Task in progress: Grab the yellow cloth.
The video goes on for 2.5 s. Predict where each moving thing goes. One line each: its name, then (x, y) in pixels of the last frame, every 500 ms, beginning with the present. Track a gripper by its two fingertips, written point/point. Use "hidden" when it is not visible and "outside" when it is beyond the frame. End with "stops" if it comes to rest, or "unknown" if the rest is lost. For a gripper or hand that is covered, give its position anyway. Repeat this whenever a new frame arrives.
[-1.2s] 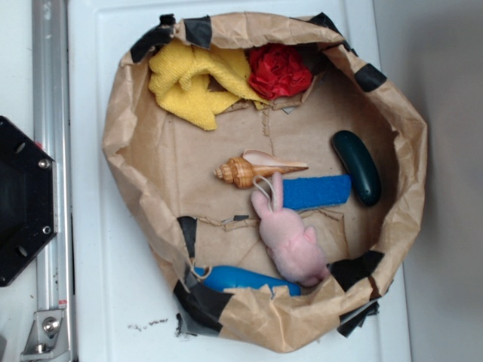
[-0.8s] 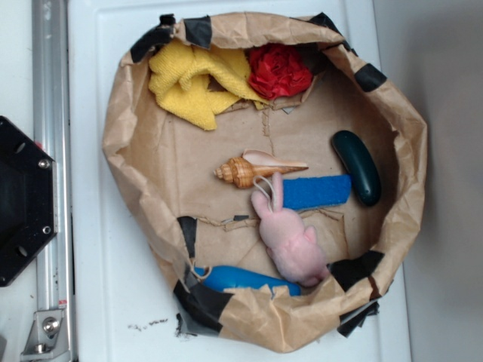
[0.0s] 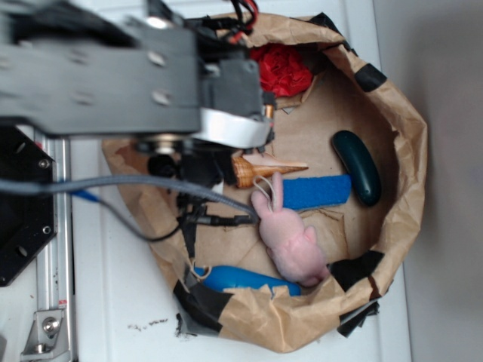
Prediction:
yellow cloth: hidden (199, 81) (199, 79) (200, 77) (203, 71) (205, 64)
black robot gripper: (211, 79)/(210, 151) (205, 79)/(204, 139) (204, 77)/(200, 127) (203, 74)/(196, 116) (202, 67)/(198, 94) (202, 60)/(202, 74)

